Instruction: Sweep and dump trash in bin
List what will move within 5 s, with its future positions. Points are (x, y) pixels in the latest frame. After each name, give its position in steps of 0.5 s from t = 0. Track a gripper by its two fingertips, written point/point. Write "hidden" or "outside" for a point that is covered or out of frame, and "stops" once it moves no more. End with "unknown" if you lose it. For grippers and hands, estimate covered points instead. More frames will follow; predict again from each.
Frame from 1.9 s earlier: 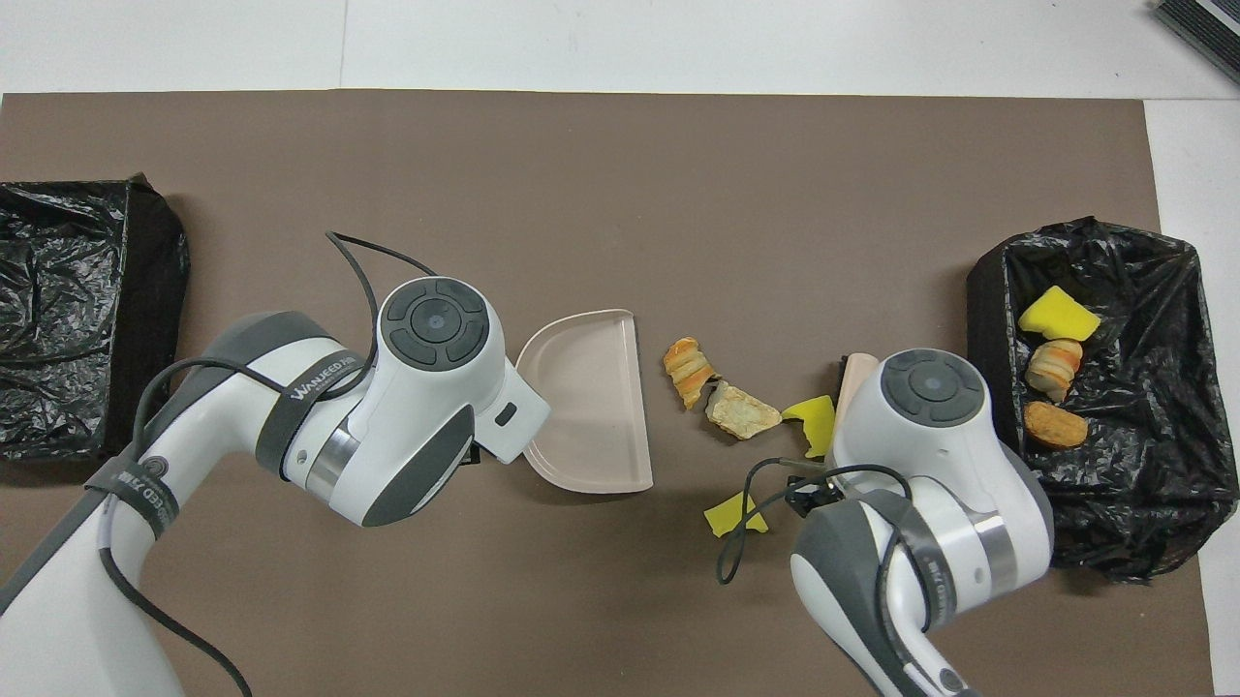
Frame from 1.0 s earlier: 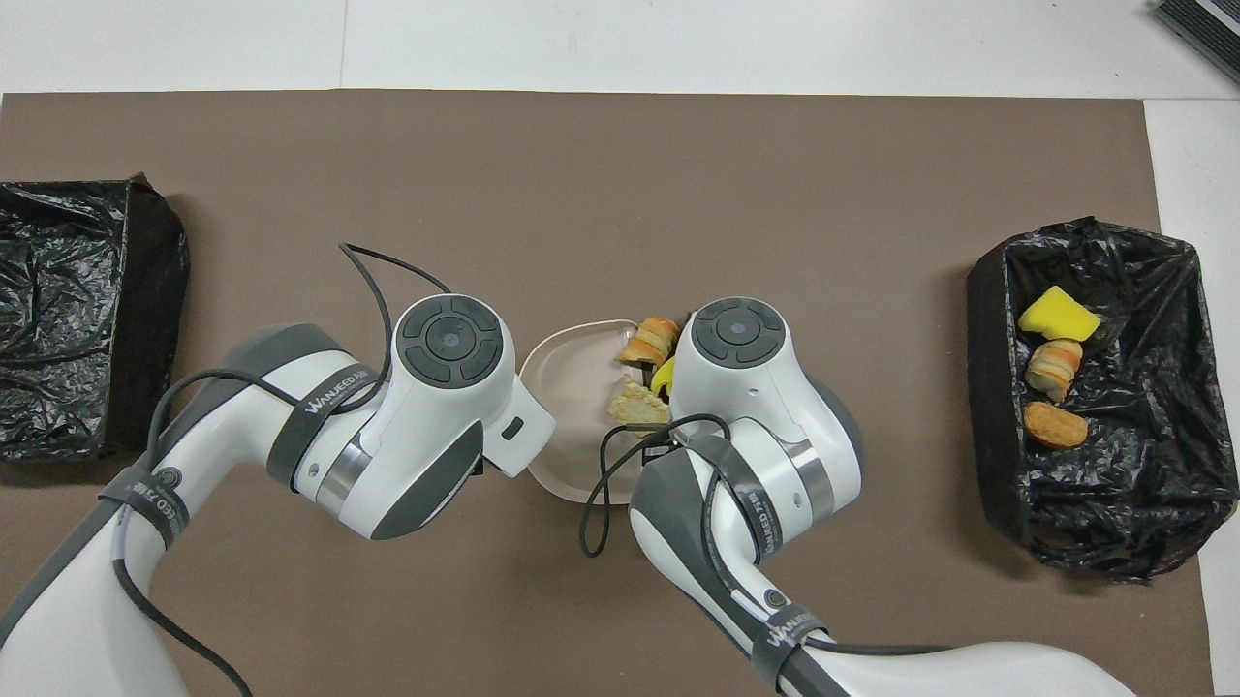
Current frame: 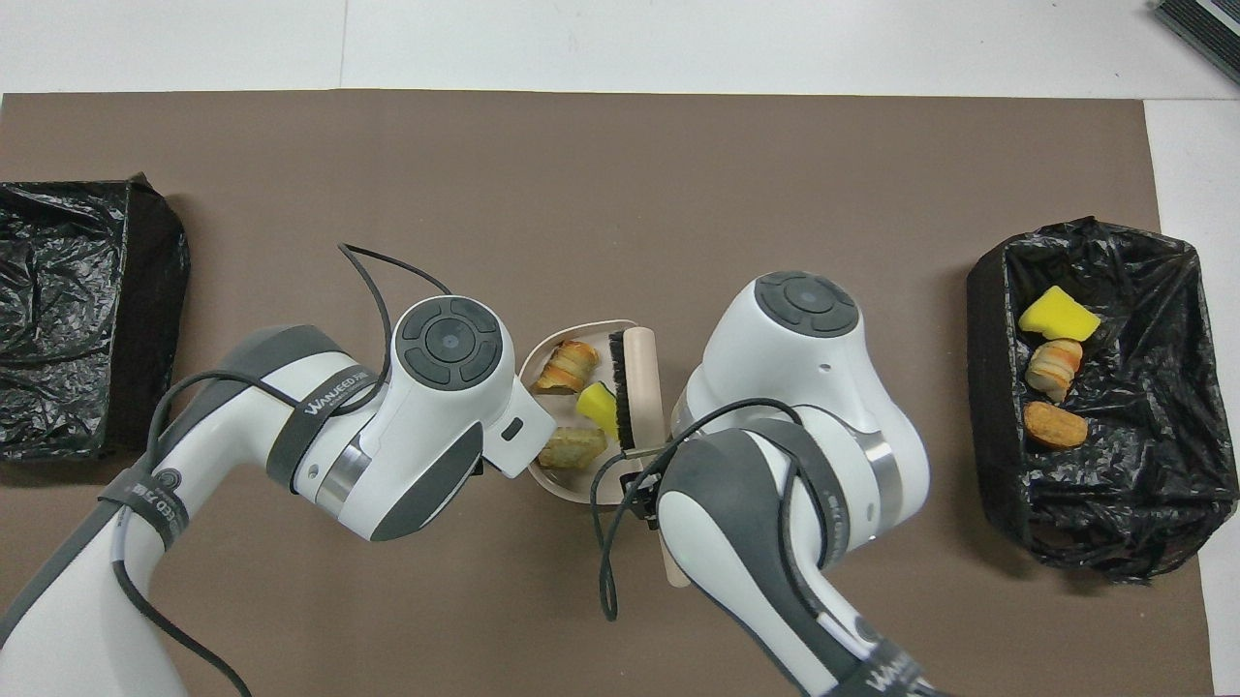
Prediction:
beige dustpan: (572, 412) (573, 432) (585, 467) (585, 466) (586, 465) (587, 464) (586, 462) (580, 447) (527, 416) (424, 362) (199, 311)
beige hand brush: (651, 453) (744, 483) (804, 586) (765, 585) (707, 549) (688, 527) (676, 545) (719, 542) (763, 512) (764, 491) (742, 445)
striped croissant: (566, 366) (566, 383) (585, 412) (586, 412) (589, 410) (587, 413) (574, 428) (556, 425) (504, 395) (399, 344) (172, 302)
pale bread chunk: (570, 449) (575, 442) (591, 474) (592, 474) (595, 472) (593, 476) (576, 502) (558, 503) (499, 470) (392, 425) (168, 387)
yellow sponge piece: (599, 407) (648, 401) (655, 407) (656, 406) (659, 405) (654, 406) (622, 414) (596, 405) (548, 373) (444, 318) (211, 269)
yellow and green sponge piece: hidden (734, 515) (734, 515) (725, 509) (699, 488) (670, 472) (625, 497) (596, 497) (543, 468) (443, 420) (223, 375)
robot's left gripper: (468, 434)/(467, 410) (469, 464)/(468, 439) (479, 481)/(479, 456) (479, 481)/(479, 457) (483, 478)/(483, 453) (483, 479)/(483, 454) (483, 481)/(482, 457) (476, 473)/(474, 449) (407, 436)/(406, 410) (256, 382)/(253, 355) (51, 367)/(44, 339)
robot's right gripper: (726, 516)/(704, 518) (786, 579)/(764, 576) (794, 666)/(771, 658) (749, 677)/(727, 670) (699, 601)/(678, 596) (628, 590)/(607, 588) (668, 633)/(647, 634) (730, 615)/(707, 615) (786, 579)/(762, 580) (780, 552)/(756, 553) (757, 510)/(732, 512)

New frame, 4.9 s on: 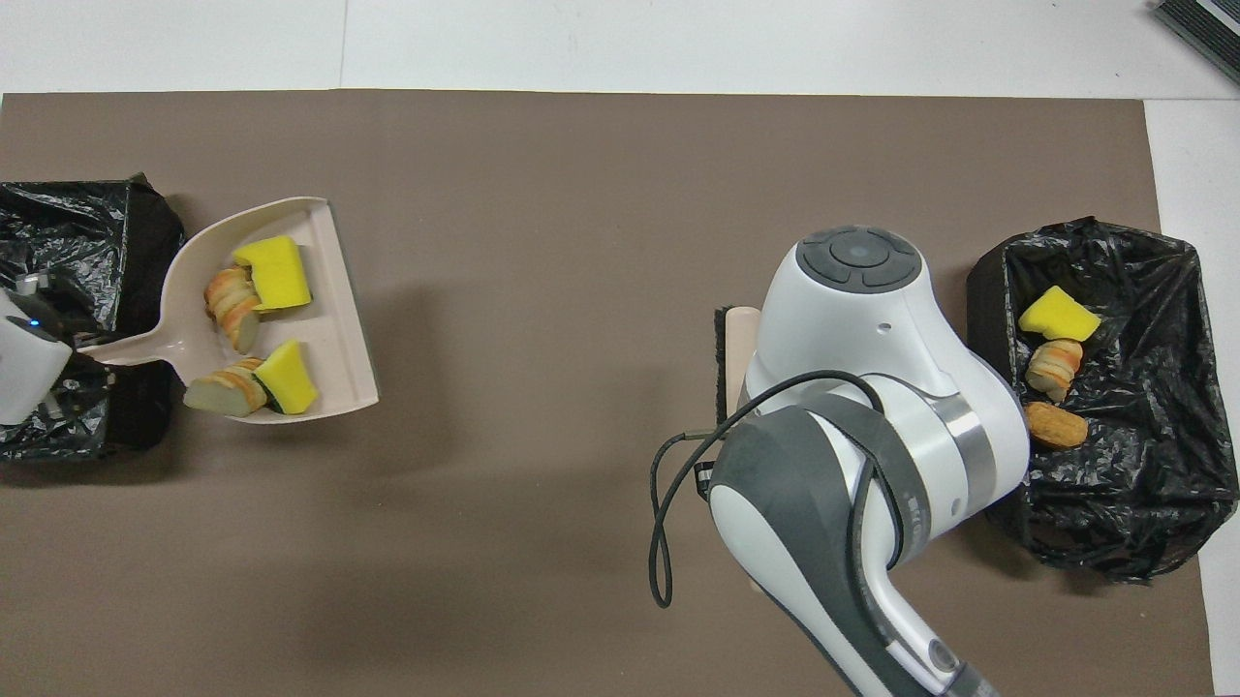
beige dustpan: (254, 316) (49, 299) (3, 316) hidden hidden hidden (248, 321) (446, 309) (540, 305) (594, 313) (614, 329)
beige hand brush: (742, 445) hidden hidden hidden (605, 597) (609, 607) stops
striped croissant: (232, 304) (7, 296) hidden hidden (18, 328) (10, 333) hidden (10, 333) stops
pale bread chunk: (227, 389) (9, 380) hidden hidden (34, 392) (33, 391) hidden (33, 391) stops
yellow sponge piece: (273, 271) (42, 264) (2, 280) (40, 300) (64, 315) (52, 319) hidden (52, 319) stops
yellow and green sponge piece: (285, 378) (58, 368) hidden hidden (69, 409) (68, 409) hidden hidden hidden (68, 409) (68, 409)
robot's left gripper: (114, 368)/(108, 340) outside outside outside outside outside (147, 357)/(142, 330) (386, 393)/(368, 375) (523, 399)/(500, 391) (596, 394)/(572, 394) (621, 400)/(589, 400)
robot's right gripper: (765, 517)/(741, 518) (691, 540)/(667, 543) (631, 569)/(608, 572) (614, 614)/(591, 616) (627, 669)/(605, 670) (627, 679)/(605, 680) (662, 619)/(584, 621) (788, 482)/(711, 485) (907, 406)/(834, 420) (1000, 347)/(924, 368) (1103, 299)/(1014, 317)

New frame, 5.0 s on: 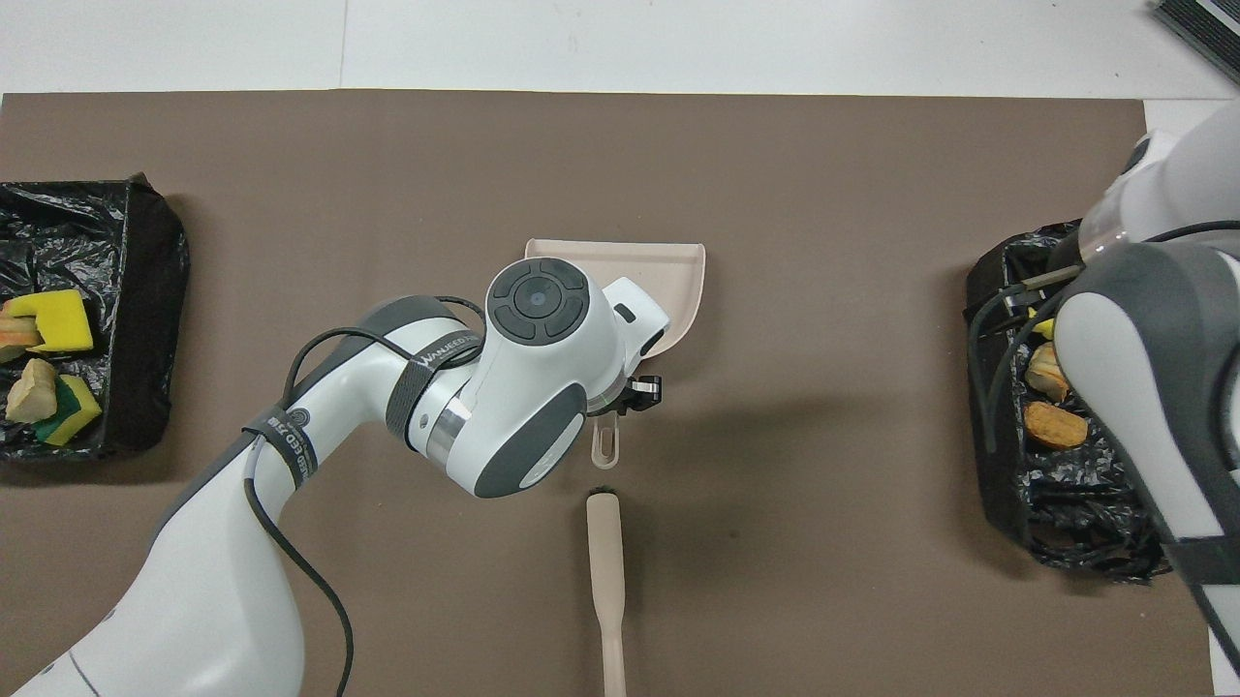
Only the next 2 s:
robot's left gripper: (621, 400)/(589, 400) (568, 391)/(492, 389) (343, 335)/(257, 327) (122, 329)/(17, 310) (54, 342)/outside
robot's right gripper: (1107, 299)/(1017, 317) (1178, 288)/(1083, 298) (1227, 306)/(1122, 312) (1225, 364)/(1119, 364) (1212, 369)/(1107, 371)

